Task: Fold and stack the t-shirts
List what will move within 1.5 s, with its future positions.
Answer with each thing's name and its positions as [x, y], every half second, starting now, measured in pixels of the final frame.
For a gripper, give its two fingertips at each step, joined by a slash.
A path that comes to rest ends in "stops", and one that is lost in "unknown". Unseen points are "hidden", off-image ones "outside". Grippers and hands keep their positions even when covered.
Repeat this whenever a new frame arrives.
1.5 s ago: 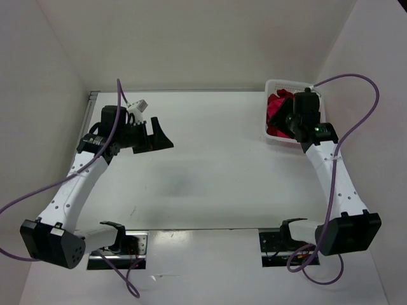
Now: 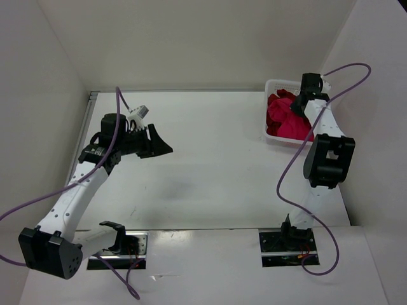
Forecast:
crimson t-shirt: [291, 119] [290, 112] [232, 100] [202, 189]
robot's left gripper: [165, 150]/[172, 149] [164, 143]/[171, 142] [149, 125]/[158, 122] [145, 134]/[155, 130]
robot's right gripper: [296, 112]/[296, 112] [311, 80]/[311, 80] [264, 33]/[264, 33] [242, 116]/[245, 119]

